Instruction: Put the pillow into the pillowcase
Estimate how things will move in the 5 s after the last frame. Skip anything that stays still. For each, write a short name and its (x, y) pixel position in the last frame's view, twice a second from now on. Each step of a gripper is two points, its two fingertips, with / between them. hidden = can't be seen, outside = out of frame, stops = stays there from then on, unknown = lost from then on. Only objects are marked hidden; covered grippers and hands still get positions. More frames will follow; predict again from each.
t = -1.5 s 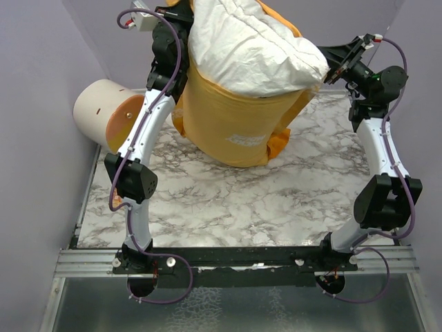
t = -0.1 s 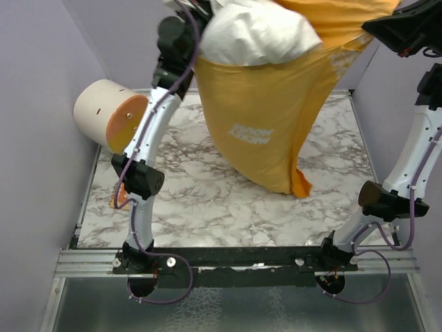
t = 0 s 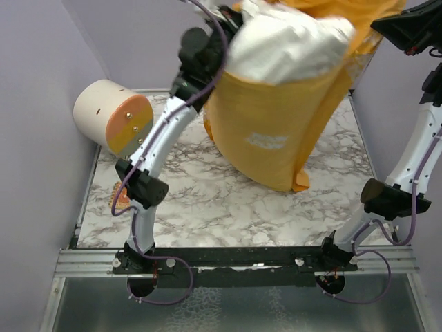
white pillow: (271, 86) (273, 91) (276, 96) (276, 100) (276, 100) (273, 98) (276, 89) (302, 83) (310, 105) (311, 104) (297, 115)
orange Mickey Mouse pillowcase: (276, 91) (275, 96) (274, 100) (271, 104) (271, 104) (270, 102) (275, 93) (297, 93) (298, 111) (294, 108) (294, 112)
robot's left gripper: (252, 7)/(252, 7) outside outside outside outside outside outside outside (300, 5)/(300, 5) (294, 4)/(294, 4) (329, 23)/(329, 23)
robot's right gripper: (370, 21)/(371, 20) (352, 30)/(353, 29) (344, 45)/(345, 44) (337, 68)/(344, 53) (333, 72)/(329, 70) (321, 49)/(316, 52) (319, 31)/(319, 29) (318, 25)/(318, 24) (320, 33)/(320, 32) (342, 29)/(342, 28) (356, 26)/(357, 25)

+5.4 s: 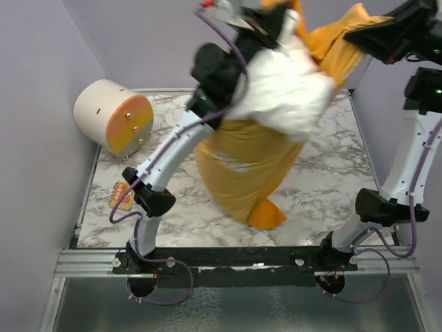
white pillow: (265, 121) (282, 110) (271, 102) (238, 105) (232, 125) (229, 145) (229, 149) (228, 153) (229, 155) (229, 156) (259, 147)
orange Mickey Mouse pillowcase: (268, 123) (282, 111) (276, 102) (243, 107) (225, 129) (223, 148) (223, 151) (223, 155) (224, 157) (224, 158) (254, 149)
robot's left gripper: outside outside outside outside (267, 31)/(267, 31) (288, 54)/(301, 54) (264, 48)/(280, 52) (206, 139)/(227, 144) (188, 150)/(210, 153) (187, 159)/(205, 161) (223, 137)/(240, 142)
robot's right gripper: (342, 32)/(342, 30) (320, 28)/(320, 27) (317, 37)/(317, 35) (322, 33)/(322, 32) (318, 102)/(319, 102) (316, 143)/(328, 138) (325, 126)/(344, 114) (296, 159)/(299, 154) (319, 129)/(334, 110) (254, 124)/(257, 99) (304, 136)/(312, 125)

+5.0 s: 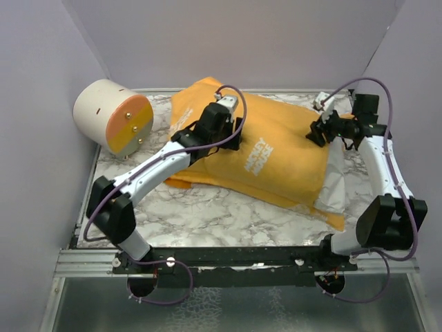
white pillow: (260, 147) (284, 146) (288, 145) (289, 138) (289, 136) (290, 136) (291, 136) (292, 134) stops
orange Mickey Mouse pillowcase: (254, 149) (283, 150) (288, 151) (289, 143) stops
robot's left gripper: (224, 136)/(241, 141) (255, 86)/(274, 94) (208, 154)/(225, 159) (213, 189)/(228, 189) (219, 180)/(236, 178) (220, 186)/(235, 184) (232, 185)/(232, 184) (226, 178)/(226, 178) (220, 176)/(220, 176) (218, 177)/(219, 177) (214, 177)/(223, 175)
robot's right gripper: (305, 137)/(313, 126) (302, 158)/(308, 135) (275, 189)/(266, 160) (259, 157)/(260, 148) (252, 144)/(261, 124) (252, 181)/(244, 153) (247, 185)/(241, 162) (265, 160)/(265, 158) (266, 160)/(267, 158) (258, 161)/(258, 159) (254, 165)/(255, 163)

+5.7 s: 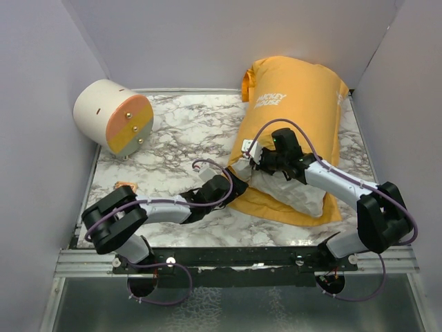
robot's left gripper: (233, 194)/(247, 185) (237, 189)/(245, 183) (247, 181)/(247, 181) (248, 182)/(248, 182) (247, 183)/(247, 183) (237, 185)/(237, 185) (236, 188)/(241, 187) (256, 185)/(262, 183) (256, 196)/(267, 190) (259, 188)/(268, 180) (258, 176)/(265, 171)
robot's right gripper: (254, 165)/(255, 163) (257, 167)/(257, 164) (262, 174)/(263, 165) (256, 195)/(253, 175) (267, 158)/(267, 156) (270, 151)/(271, 150) (266, 159)/(266, 158) (265, 159)/(266, 158) (266, 157)/(267, 156) (268, 153)/(269, 152) (268, 152)/(269, 151)

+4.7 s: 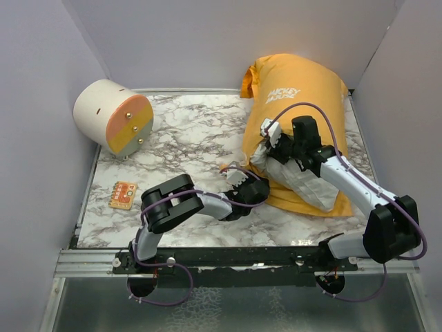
white pillow: (298, 128) (298, 128) (298, 128) (297, 126) (297, 126) (297, 127) (296, 129) (296, 131) (296, 131) (292, 134) (281, 143)
orange Mickey Mouse pillowcase: (296, 134) (297, 133) (296, 133) (295, 133) (295, 132) (295, 132) (294, 134) (294, 136) (294, 137) (290, 140) (279, 148)
robot's left gripper: (258, 185)/(265, 179) (259, 173)/(266, 169) (259, 176)/(259, 176) (253, 178)/(253, 178) (249, 183)/(249, 183) (250, 180)/(250, 180) (257, 180)/(257, 180) (255, 183)/(255, 183) (254, 184)/(254, 184) (249, 187)/(249, 187) (230, 192)/(230, 192)
robot's right gripper: (268, 152)/(269, 150) (268, 152)/(269, 150) (277, 150)/(278, 149) (276, 148)/(277, 147) (276, 150)/(277, 147) (272, 160)/(273, 154) (275, 180)/(272, 162) (271, 175)/(269, 158) (264, 167)/(264, 165) (255, 190)/(253, 183) (261, 178)/(257, 156)

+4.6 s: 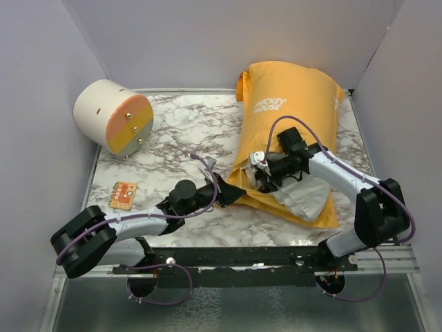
white pillow: (290, 136) (278, 146) (273, 149) (274, 145) (277, 141) (280, 137) (280, 137) (280, 137) (280, 137) (280, 137) (280, 132)
orange Mickey Mouse pillowcase: (288, 142) (275, 151) (271, 154) (273, 150) (275, 145) (278, 141) stops
robot's left gripper: (246, 191)/(246, 191) (222, 191)/(222, 191) (214, 193)/(214, 193) (222, 183)/(222, 183) (237, 176)/(237, 176) (231, 179)/(232, 179) (220, 190)/(229, 189) (235, 192)/(247, 189) (233, 187)/(243, 181) (242, 182)/(242, 182) (241, 185)/(241, 185)
robot's right gripper: (255, 193)/(252, 181) (260, 180)/(256, 164) (219, 186)/(219, 182) (223, 169)/(224, 167) (240, 178)/(240, 157) (260, 200)/(251, 177) (270, 202)/(262, 179) (271, 199)/(262, 177) (270, 199)/(262, 177) (271, 201)/(263, 178) (266, 168)/(266, 166)

